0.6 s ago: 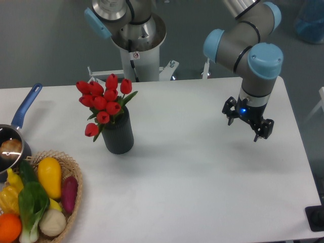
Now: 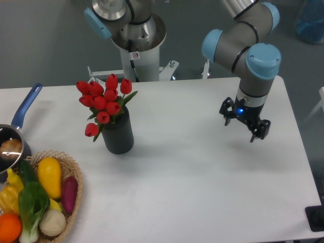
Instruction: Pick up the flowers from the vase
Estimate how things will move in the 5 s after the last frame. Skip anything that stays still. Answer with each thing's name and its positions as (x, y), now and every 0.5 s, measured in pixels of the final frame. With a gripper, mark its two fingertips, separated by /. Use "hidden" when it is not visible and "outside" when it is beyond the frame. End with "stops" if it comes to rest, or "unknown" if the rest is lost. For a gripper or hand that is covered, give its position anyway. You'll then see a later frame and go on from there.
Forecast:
red tulip bouquet: (105, 105) (105, 105) (105, 105) (104, 105) (103, 106) (101, 106) (94, 101) (90, 87) (89, 72) (93, 53) (120, 44)
dark grey cylindrical vase: (116, 128) (116, 128) (116, 128) (116, 128) (116, 128) (115, 127) (113, 127) (114, 124) stops
gripper: (255, 138)/(231, 123) (201, 136)/(181, 118) (173, 128)/(152, 110) (146, 123)/(127, 102) (128, 123)/(110, 100) (120, 118)/(110, 106) (111, 104)/(111, 104) (107, 95)/(107, 95) (102, 74)/(102, 74) (108, 62)/(108, 62) (129, 51)/(129, 51)

